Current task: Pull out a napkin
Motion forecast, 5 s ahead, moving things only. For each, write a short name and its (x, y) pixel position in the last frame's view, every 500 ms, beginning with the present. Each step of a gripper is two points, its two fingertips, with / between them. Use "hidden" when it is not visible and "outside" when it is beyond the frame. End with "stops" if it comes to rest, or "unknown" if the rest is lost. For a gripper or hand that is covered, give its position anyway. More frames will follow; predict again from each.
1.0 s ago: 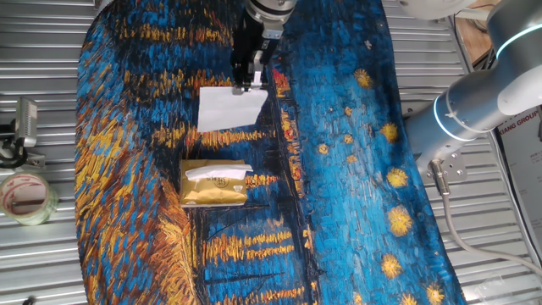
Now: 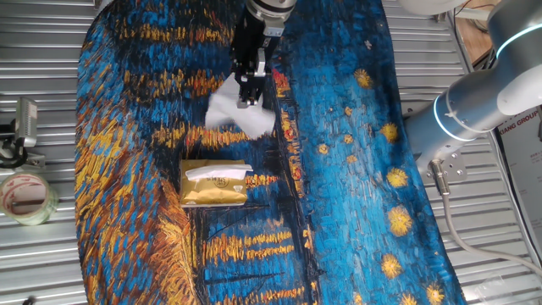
white paper napkin: (238, 109) (235, 117) (231, 126) (227, 135) stops
gripper: (241, 103)/(235, 77) (244, 107)/(234, 67) (242, 105)/(235, 72) (240, 103)/(235, 79) (238, 97)/(236, 86) (238, 92)/(238, 92) (233, 103)/(233, 103) (233, 111)/(233, 111) stops

